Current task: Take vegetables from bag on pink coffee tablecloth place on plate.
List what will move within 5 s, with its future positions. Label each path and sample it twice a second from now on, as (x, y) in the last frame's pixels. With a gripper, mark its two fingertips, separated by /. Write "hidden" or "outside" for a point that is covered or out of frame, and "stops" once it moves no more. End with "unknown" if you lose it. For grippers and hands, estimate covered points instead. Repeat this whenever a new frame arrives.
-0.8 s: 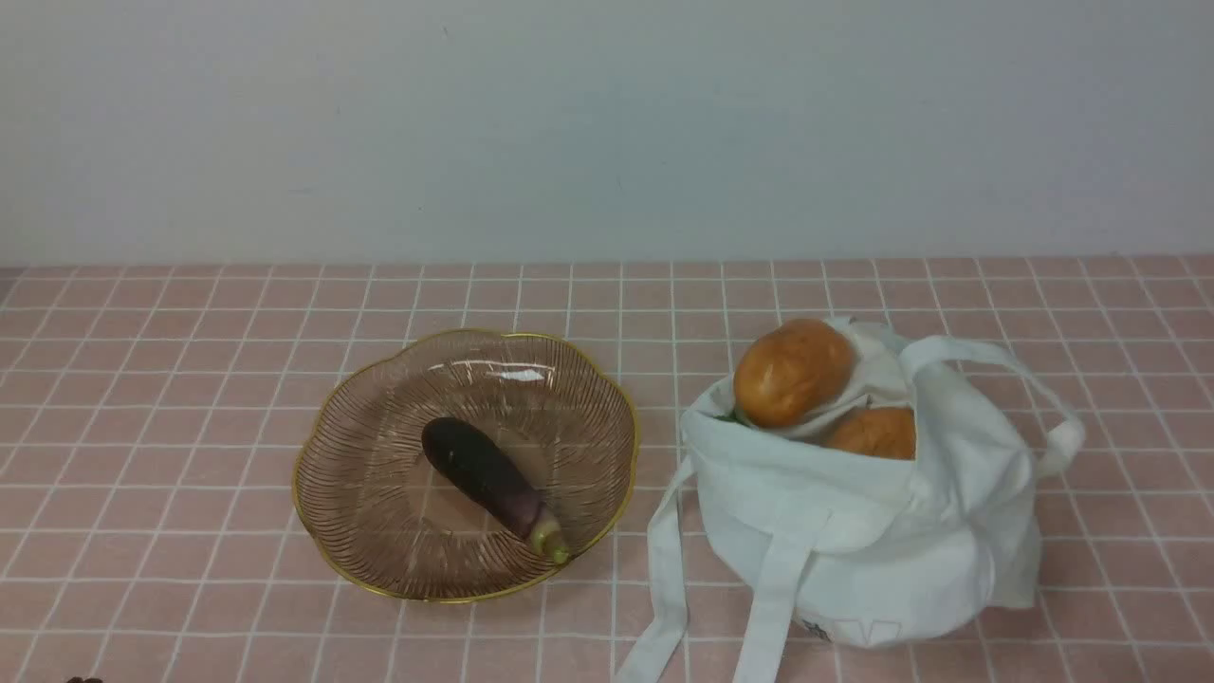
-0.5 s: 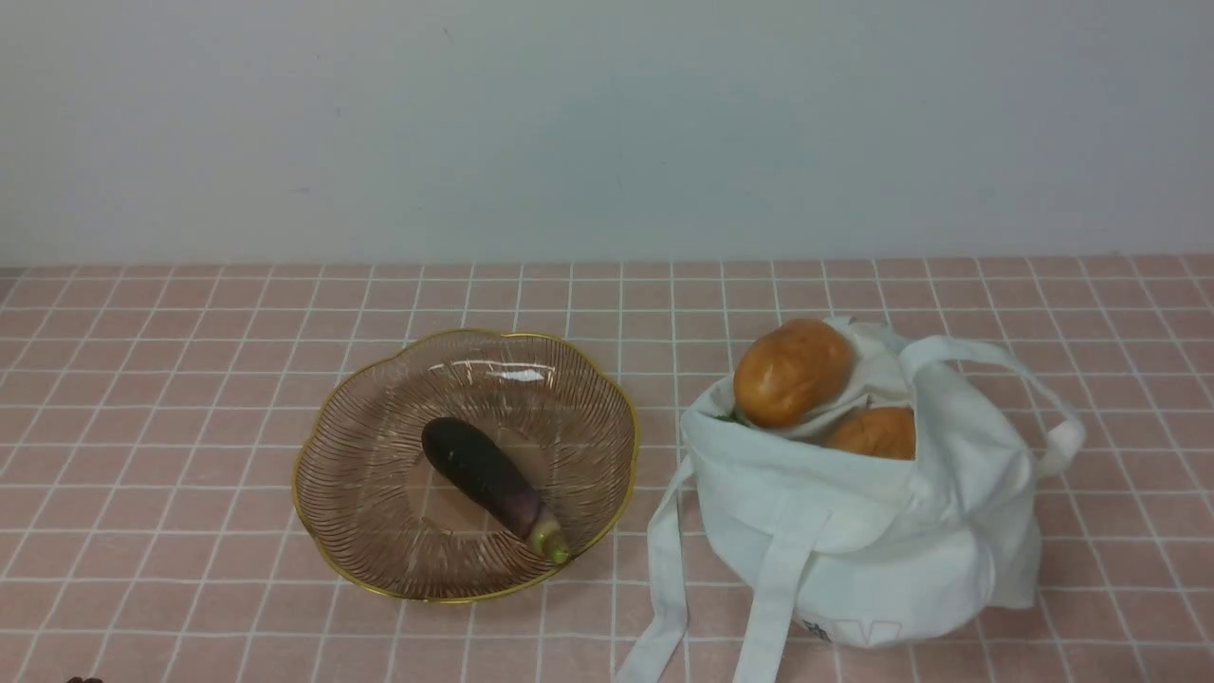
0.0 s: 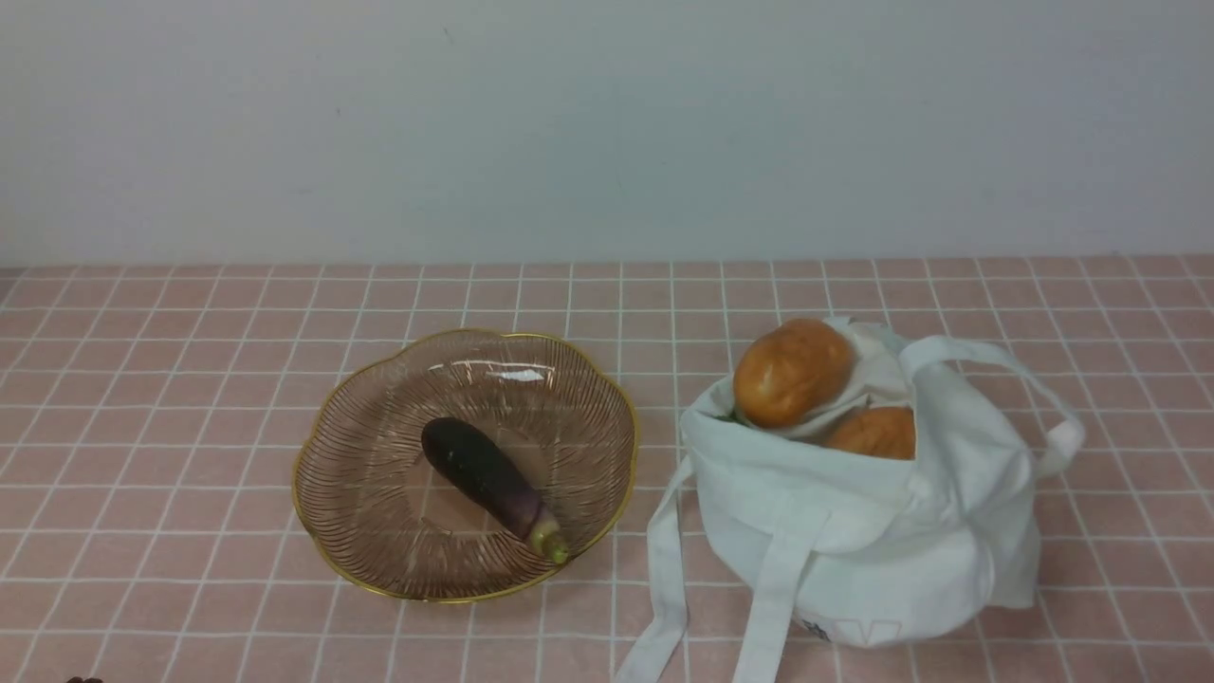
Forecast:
brown potato: (793, 372) (793, 372) (793, 372) (793, 372) (793, 372) (793, 372) (795, 372) (797, 377) (744, 367) (611, 331) (567, 377)
robot's right gripper: outside outside outside (915, 207)/(915, 207) (759, 310)/(787, 310) (754, 321)/(852, 333) (768, 313)/(861, 348) (753, 348)/(839, 387) (776, 317)/(854, 338) (613, 228)/(691, 234) (533, 410)/(599, 380)

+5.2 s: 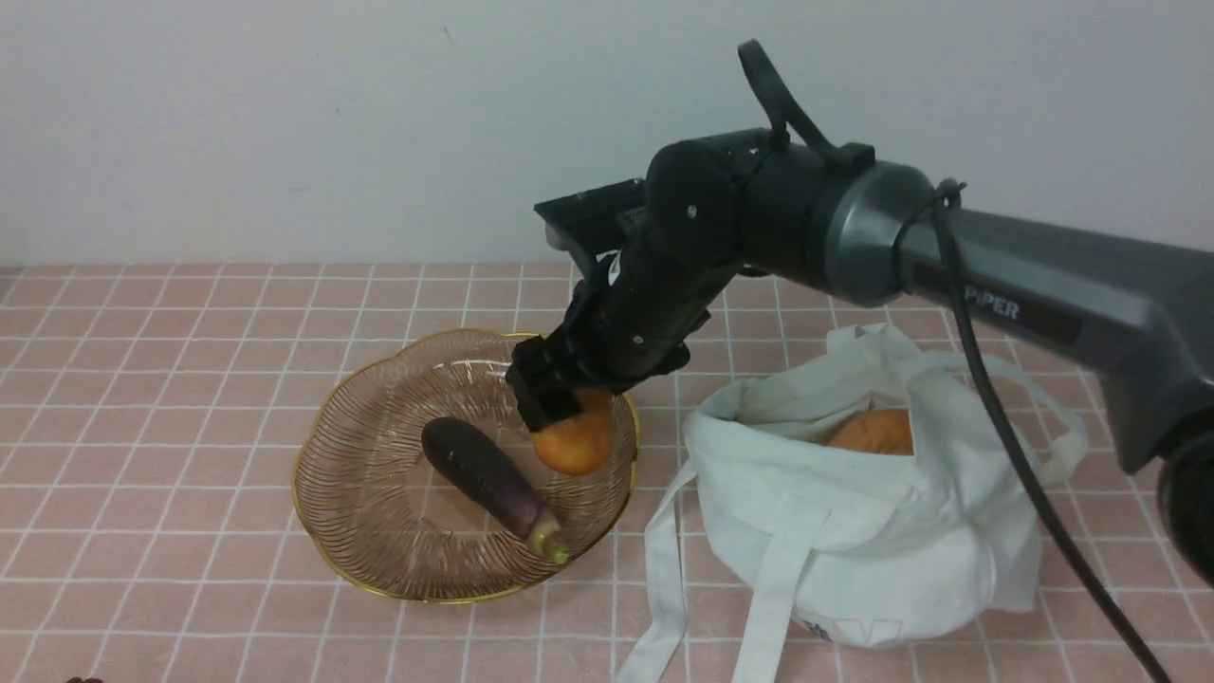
brown potato: (573, 417) (533, 421) stops
robot's right gripper: (533, 416)/(604, 387) (587, 414)/(652, 380) outside outside outside outside outside outside stops

